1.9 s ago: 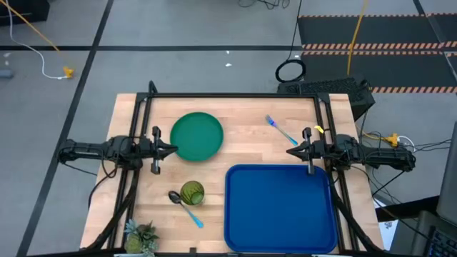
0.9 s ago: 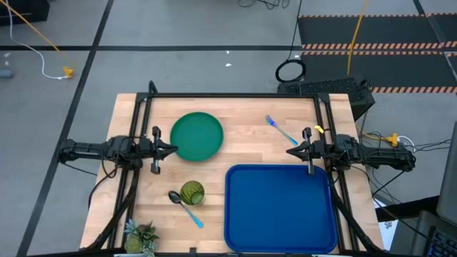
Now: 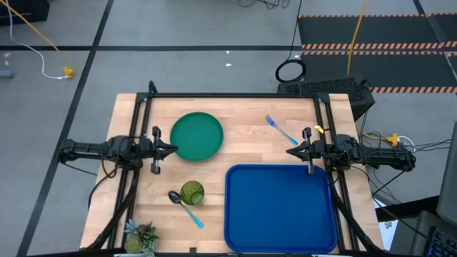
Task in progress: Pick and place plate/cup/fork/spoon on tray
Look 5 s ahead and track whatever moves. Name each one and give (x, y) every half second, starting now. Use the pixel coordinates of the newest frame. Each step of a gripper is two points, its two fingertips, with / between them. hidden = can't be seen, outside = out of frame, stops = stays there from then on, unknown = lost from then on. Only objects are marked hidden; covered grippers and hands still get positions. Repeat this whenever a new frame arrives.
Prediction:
robot's left gripper: (178, 148)/(178, 149) (178, 148)/(178, 149) (178, 148)/(178, 149) (178, 148)/(178, 149) (177, 147)/(177, 148) (172, 146)/(172, 147) (182, 155)/(181, 157) (197, 192)/(196, 194) (197, 211)/(195, 217) (192, 203)/(190, 213) (191, 200)/(190, 208)
robot's right gripper: (285, 152)/(285, 152) (297, 147)/(297, 147) (316, 127)/(316, 127) (277, 116)/(277, 116) (267, 114)/(267, 114) (264, 128)/(264, 128) (254, 146)/(254, 146) (255, 158)/(255, 158) (257, 169)/(257, 169) stops

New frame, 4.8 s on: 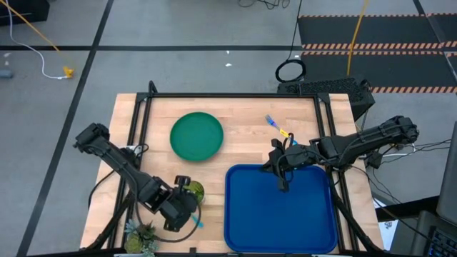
green glass cup: (192, 193) (191, 192) (193, 188) (192, 186) (195, 178) (196, 178) (197, 176) (197, 171) (197, 166) (224, 166) (251, 165)
robot's left gripper: (191, 200)/(189, 209) (192, 202)/(191, 203) (191, 197)/(190, 197) (188, 193)/(188, 194) (190, 188)/(190, 189) (190, 187)/(190, 188) (193, 185)/(192, 186) (196, 181)/(193, 183) (205, 171)/(197, 182) (214, 168)/(209, 183) (210, 150)/(214, 168)
robot's right gripper: (257, 169)/(257, 169) (250, 169)/(250, 169) (218, 180)/(218, 180) (205, 188)/(203, 181) (203, 187)/(200, 180) (204, 181)/(202, 179) (206, 182)/(204, 179) (206, 178)/(206, 178) (206, 174)/(206, 174) (218, 177)/(218, 177) (254, 177)/(254, 177)

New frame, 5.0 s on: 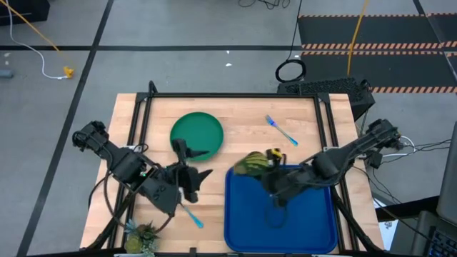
green glass cup: (251, 165) (287, 167) (316, 170) (321, 175) stops
robot's left gripper: (210, 150)/(214, 168) (209, 140)/(217, 156) (216, 148)/(225, 163) (216, 147)/(225, 161) (216, 147)/(225, 161) (216, 147)/(225, 161) (216, 147)/(225, 161) (216, 147)/(225, 161) (216, 148)/(225, 161) (216, 148)/(225, 161) (217, 151)/(225, 165)
robot's right gripper: (254, 177)/(254, 177) (288, 185)/(288, 185) (312, 181)/(312, 181) (314, 182)/(314, 182) (314, 179)/(314, 179) (316, 183)/(316, 183) (315, 186)/(315, 186) (316, 186)/(317, 184) (317, 185)/(319, 182) (318, 187)/(320, 182) (312, 192)/(314, 186)

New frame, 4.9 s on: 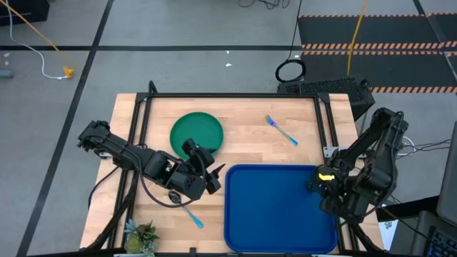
green plate: (196, 136) (196, 136) (196, 136) (196, 136) (196, 136) (196, 136) (191, 136) (208, 137) (226, 150) (253, 181) (273, 200)
robot's left gripper: (217, 150)/(225, 164) (214, 159)/(220, 172) (203, 160)/(207, 173) (195, 158)/(197, 170) (193, 155)/(194, 168) (193, 158)/(194, 165) (194, 161)/(194, 162) (208, 164)/(208, 165) (218, 180)/(218, 180) (237, 208)/(236, 209) (253, 228)/(252, 228)
robot's right gripper: (316, 191)/(318, 184) (294, 210)/(294, 201) (286, 217)/(285, 207) (282, 212)/(281, 203) (280, 210)/(280, 201) (280, 209)/(280, 201) (280, 210)/(280, 201) (280, 209)/(280, 201) (280, 205)/(280, 196) (283, 207)/(283, 198) (284, 208)/(284, 199)

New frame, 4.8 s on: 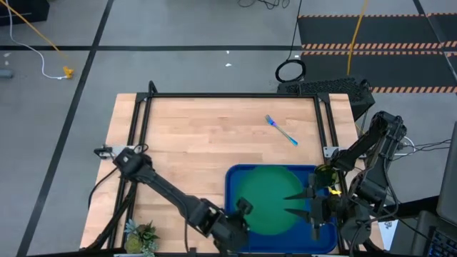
green plate: (270, 200) (278, 201) (283, 201) (284, 204) (285, 206) (285, 207) (285, 208) (286, 208) stops
robot's left gripper: (249, 225)/(249, 225) (258, 224)/(258, 224) (263, 221)/(263, 222) (263, 222)/(262, 223) (263, 225)/(262, 226) (266, 229)/(265, 230) (257, 209)/(256, 211) (252, 198)/(252, 200) (244, 197)/(244, 198) (255, 207)/(255, 209) (257, 211)/(256, 213)

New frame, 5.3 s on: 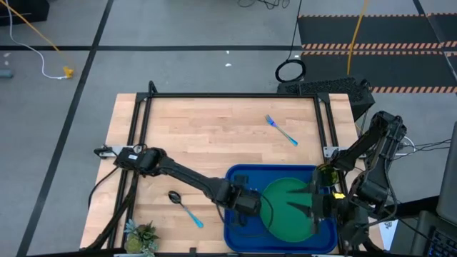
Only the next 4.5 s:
iridescent blue fork: (281, 131) (281, 131) (281, 131) (281, 131) (281, 131) (281, 131) (280, 130) (278, 129) (269, 133) (264, 141)
robot's left gripper: (247, 198)/(247, 200) (226, 166)/(227, 167) (216, 166)/(216, 168) (219, 157)/(220, 159) (218, 146)/(219, 148) (223, 146)/(224, 148) (223, 146)/(224, 148) (223, 146)/(224, 148) (231, 154)/(231, 156) (248, 160)/(249, 166)
robot's right gripper: (286, 201)/(286, 192) (269, 155)/(272, 148) (271, 139)/(274, 133) (271, 129)/(277, 122) (271, 127)/(277, 121) (274, 127)/(279, 122) (278, 127)/(278, 127) (273, 125)/(273, 125) (262, 132)/(262, 132) (262, 138)/(262, 138)

